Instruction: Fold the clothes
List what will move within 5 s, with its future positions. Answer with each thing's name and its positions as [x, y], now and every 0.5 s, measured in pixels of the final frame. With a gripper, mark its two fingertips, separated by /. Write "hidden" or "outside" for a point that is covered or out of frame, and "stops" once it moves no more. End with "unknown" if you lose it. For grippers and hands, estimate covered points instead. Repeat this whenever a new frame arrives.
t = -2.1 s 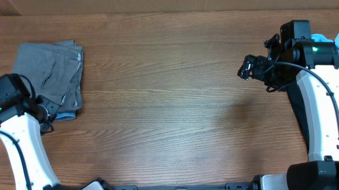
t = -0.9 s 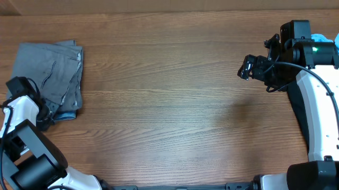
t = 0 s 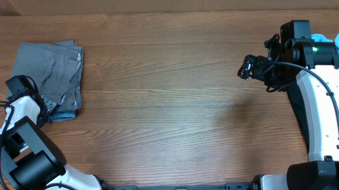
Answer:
robot's left gripper: [45, 116]/[45, 116] [41, 112]/[41, 112] [38, 108]/[38, 108] [40, 113]/[40, 113] [37, 102]/[53, 80] stops
robot's right gripper: [239, 75]/[264, 83] [239, 75]/[264, 83] [239, 75]/[264, 83] [239, 75]/[264, 83] [239, 75]/[264, 83] [239, 75]/[264, 83] [235, 76]/[261, 83] [223, 98]/[253, 85] [242, 124]/[272, 110] [235, 105]/[263, 97] [229, 108]/[255, 101]

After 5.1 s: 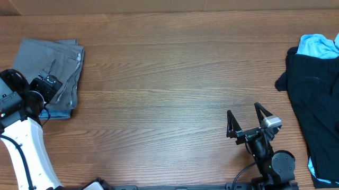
robot's left gripper: [39, 101]/[55, 79] [39, 101]/[55, 79] [39, 101]/[55, 79] [40, 101]/[56, 78] [86, 83]/[110, 71] [93, 99]/[121, 92] [102, 117]/[126, 113] [103, 109]/[127, 110] [104, 110]/[131, 114] [97, 110]/[126, 114] [97, 110]/[126, 114]

